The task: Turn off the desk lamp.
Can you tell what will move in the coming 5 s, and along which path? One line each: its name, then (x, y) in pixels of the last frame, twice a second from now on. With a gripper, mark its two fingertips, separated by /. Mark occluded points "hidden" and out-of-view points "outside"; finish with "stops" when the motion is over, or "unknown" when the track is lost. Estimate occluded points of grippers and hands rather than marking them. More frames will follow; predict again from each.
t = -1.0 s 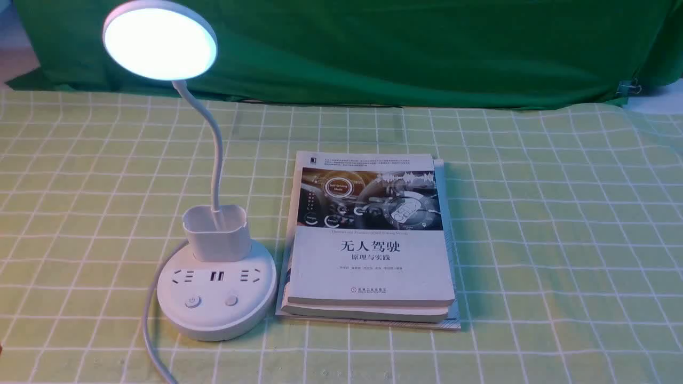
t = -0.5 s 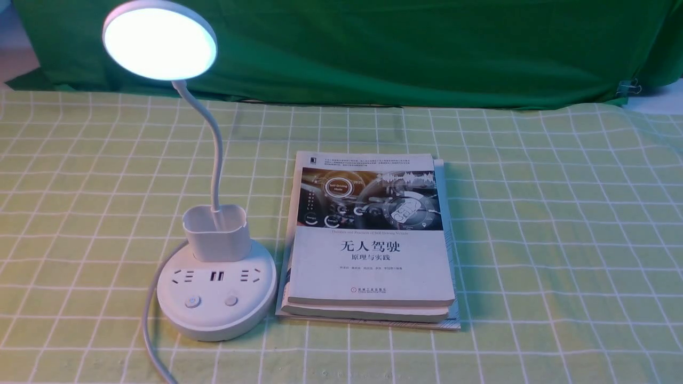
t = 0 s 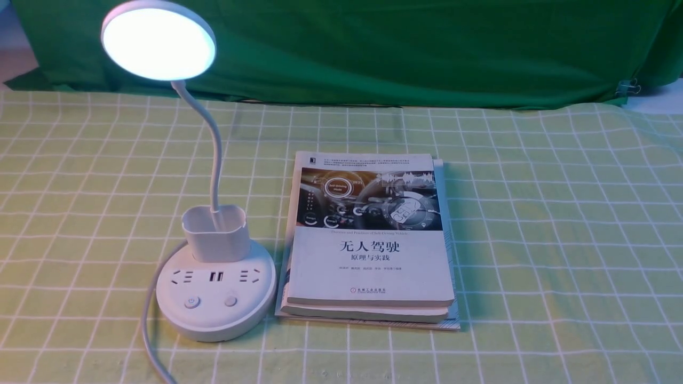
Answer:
robot's left gripper: outside (98, 297)/(98, 297) (222, 310)/(222, 310) (235, 294)/(235, 294) (238, 301)/(238, 301) (238, 302)/(238, 302) (229, 299)/(229, 299) (173, 243)/(173, 243) (131, 257)/(131, 257) (127, 245)/(127, 245) (47, 231)/(47, 231)

